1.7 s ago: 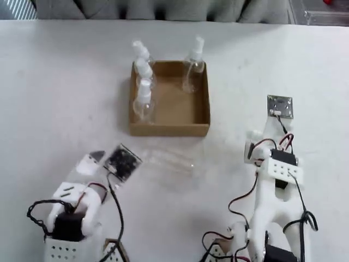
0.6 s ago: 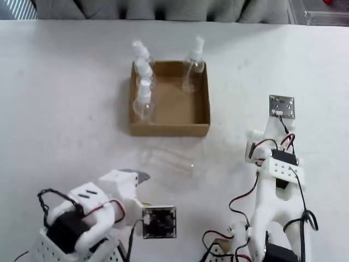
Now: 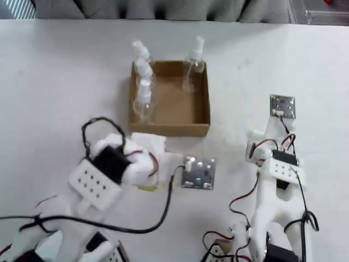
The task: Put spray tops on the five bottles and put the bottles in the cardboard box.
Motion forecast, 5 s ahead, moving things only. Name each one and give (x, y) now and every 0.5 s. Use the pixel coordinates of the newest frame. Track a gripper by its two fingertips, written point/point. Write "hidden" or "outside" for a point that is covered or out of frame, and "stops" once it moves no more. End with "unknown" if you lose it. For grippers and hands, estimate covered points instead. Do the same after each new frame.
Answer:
clear plastic bottle: (171, 165) (171, 165) (171, 165) (171, 165) (171, 165) (171, 165) (171, 165) (171, 164) (167, 163) (155, 166) (127, 165)
left gripper: (153, 157)/(154, 190) (168, 153)/(166, 182) (183, 149)/(178, 174) (186, 149)/(181, 175) (188, 150)/(184, 177) (185, 152)/(182, 178) (182, 156)/(177, 185) (182, 154)/(178, 179) (175, 154)/(175, 180) (156, 156)/(166, 181) (125, 155)/(139, 177)

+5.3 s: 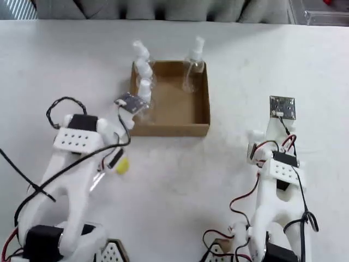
clear plastic bottle: (107, 163) (148, 166) (185, 166) (189, 169) stops
left gripper: (104, 153)/(121, 172) (141, 158)/(164, 166) (177, 162)/(201, 165) (176, 163)/(217, 167) (151, 159)/(199, 172) (107, 166)/(140, 172) (83, 169)/(98, 171) (84, 169)/(95, 170) (88, 170)/(97, 171) (89, 170)/(98, 171) (92, 171)/(100, 172)
right gripper: (263, 153)/(269, 154) (263, 154)/(269, 155) (263, 154)/(270, 155) (263, 154)/(269, 155) (263, 154)/(269, 155) (262, 154)/(269, 155) (271, 146)/(278, 145) (280, 148)/(293, 132) (277, 147)/(287, 125) (272, 147)/(279, 125) (267, 147)/(274, 127)

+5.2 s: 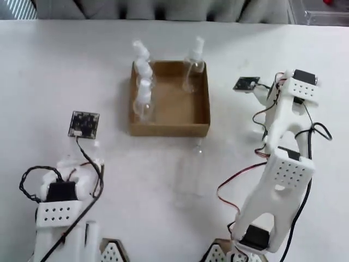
white spray top with tube: (268, 139) (268, 139) (266, 140) hidden hidden hidden (140, 180) (142, 185) stops
left gripper: (93, 171)/(102, 173) (93, 171)/(102, 173) (93, 171)/(102, 173) (93, 171)/(102, 173) (92, 171)/(100, 173) (88, 171)/(97, 172) (83, 170)/(92, 171) (93, 173)/(101, 174) (107, 178)/(114, 181) (115, 181)/(128, 183) (121, 183)/(144, 183)
right gripper: (265, 147)/(272, 128) (262, 146)/(267, 132) (261, 142)/(267, 130) (258, 126)/(266, 116) (218, 123)/(229, 117) (177, 143)/(189, 137) (136, 179)/(148, 169) (161, 166)/(177, 156) (189, 154)/(202, 149) (196, 152)/(209, 148) (198, 152)/(210, 148)

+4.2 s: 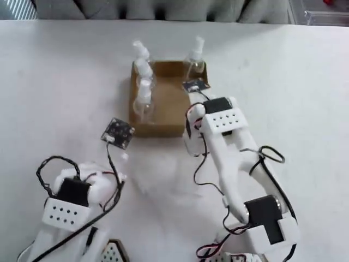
white spray top with tube: (142, 187) (142, 187) (142, 187) (142, 187) (142, 187) (137, 188) (132, 188) (130, 187) (130, 187) (130, 187) (127, 183)
left gripper: (112, 180)/(119, 183) (118, 182)/(135, 183) (123, 183)/(150, 183) (129, 185)/(166, 183) (134, 186)/(158, 187) (133, 189)/(149, 194) (128, 188)/(141, 195) (126, 185)/(140, 191) (127, 184)/(147, 188) (127, 182)/(153, 185) (125, 176)/(142, 177)

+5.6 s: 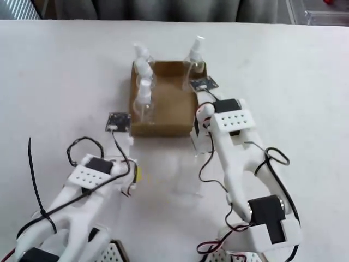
clear plastic bottle: (189, 170) (189, 170) (189, 170) (189, 170) (190, 170) (191, 170) (192, 170) (196, 172) (202, 170) (210, 163) (214, 152)
white spray top with tube: (127, 182) (126, 182) (125, 182) (122, 181) (114, 174) stops
left gripper: (125, 175)/(139, 177) (121, 174)/(141, 178) (122, 176)/(139, 179) (121, 176)/(134, 178) (113, 167)/(125, 168) (111, 165)/(123, 166) stops
right gripper: (202, 151)/(214, 146) (202, 151)/(214, 146) (202, 151)/(214, 146) (202, 151)/(214, 146) (208, 149)/(221, 147) (201, 151)/(218, 149) (189, 153)/(213, 151) (184, 161)/(210, 159) (188, 162)/(214, 160) (197, 154)/(223, 152) (200, 141)/(227, 140)

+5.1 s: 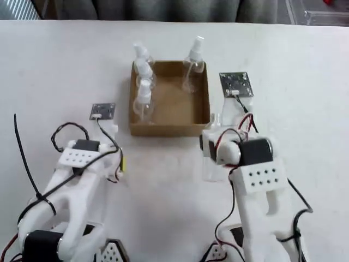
clear plastic bottle: (215, 150) (213, 116) (227, 72) (248, 64) (239, 84) (211, 105) (190, 125) (179, 141) (164, 151) (152, 159) (151, 160)
white spray top with tube: (112, 172) (112, 172) (112, 172) (112, 172) (111, 172) (111, 172) (104, 157) (87, 121) (52, 103) (58, 98) (83, 98)
left gripper: (111, 165)/(123, 166) (111, 165)/(123, 166) (111, 165)/(123, 166) (111, 165)/(123, 166) (110, 165)/(122, 166) (110, 165)/(122, 166) (100, 153)/(114, 151) (76, 122)/(94, 116) (38, 101)/(63, 93) (44, 96)/(68, 87) (72, 96)/(92, 88)
right gripper: (201, 139)/(228, 138) (200, 109)/(229, 106) (211, 62)/(245, 60) (232, 54)/(265, 54) (225, 76)/(255, 74) (198, 100)/(228, 94) (177, 123)/(206, 114) (166, 142)/(192, 133) (151, 156)/(175, 142) (140, 167)/(162, 150) (139, 169)/(160, 151)

